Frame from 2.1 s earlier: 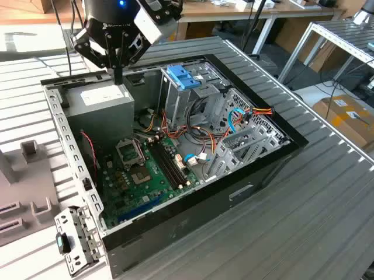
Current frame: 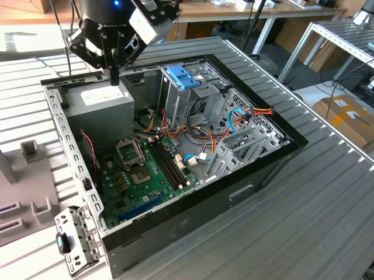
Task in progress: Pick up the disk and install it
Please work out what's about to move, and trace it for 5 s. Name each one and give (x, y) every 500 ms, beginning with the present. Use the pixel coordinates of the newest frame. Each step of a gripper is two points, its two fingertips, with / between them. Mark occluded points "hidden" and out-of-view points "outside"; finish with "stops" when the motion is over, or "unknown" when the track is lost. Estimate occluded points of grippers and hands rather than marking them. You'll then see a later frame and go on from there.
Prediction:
gripper: (115, 84)/(115, 84) (114, 84)/(114, 84) (113, 85)/(113, 85) (113, 85)/(112, 85) (112, 85)/(112, 85) (111, 85)/(111, 85) (110, 85)/(110, 85) (109, 86)/(109, 86) (108, 86)/(108, 86) stops

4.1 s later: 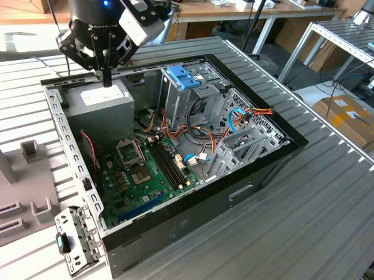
gripper: (108, 86)/(107, 86) (107, 86)/(106, 86) (106, 86)/(105, 86) (104, 87)/(104, 87) (103, 87)/(103, 87) (102, 87)/(102, 87) (101, 87)/(100, 87) (100, 88)/(99, 88) (99, 88)/(98, 88) stops

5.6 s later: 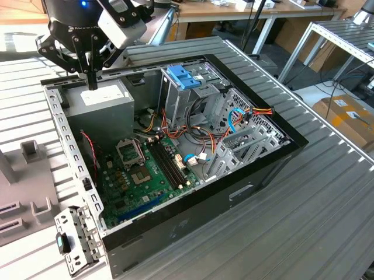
gripper: (94, 89)/(94, 89) (92, 89)/(92, 89) (90, 90)/(90, 90) (89, 90)/(88, 90) (87, 90)/(87, 90) (86, 91)/(86, 91) (85, 91)/(85, 91) (84, 91)/(84, 91) stops

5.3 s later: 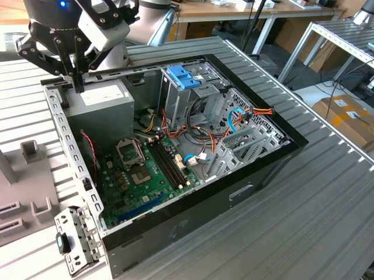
gripper: (81, 92)/(80, 92) (79, 92)/(79, 92) (78, 92)/(78, 92) (77, 92)/(77, 93) (76, 93)/(76, 93) (75, 93)/(74, 93) (73, 93)/(73, 94) (72, 94)/(71, 94) (70, 94)/(70, 94) stops

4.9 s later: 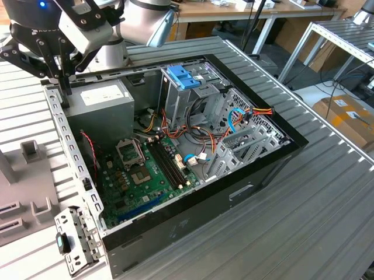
gripper: (68, 94)/(68, 95) (67, 95)/(67, 95) (66, 95)/(66, 95) (65, 95)/(64, 95) (63, 96)/(63, 96) (62, 96)/(61, 96) (60, 96)/(60, 96) (59, 97)/(58, 97) (57, 97)/(57, 97) (55, 97)/(55, 98) (53, 98)/(53, 98)

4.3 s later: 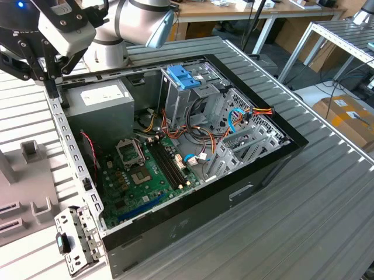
gripper: (56, 97)/(56, 97) (54, 98)/(53, 98) (52, 98)/(51, 98) (48, 99)/(48, 99) (46, 99)/(46, 99) (44, 100)/(43, 100) (42, 100)/(42, 100) (40, 101)/(40, 101) (38, 101)/(38, 101) (36, 102)/(36, 102) (34, 102)/(34, 102)

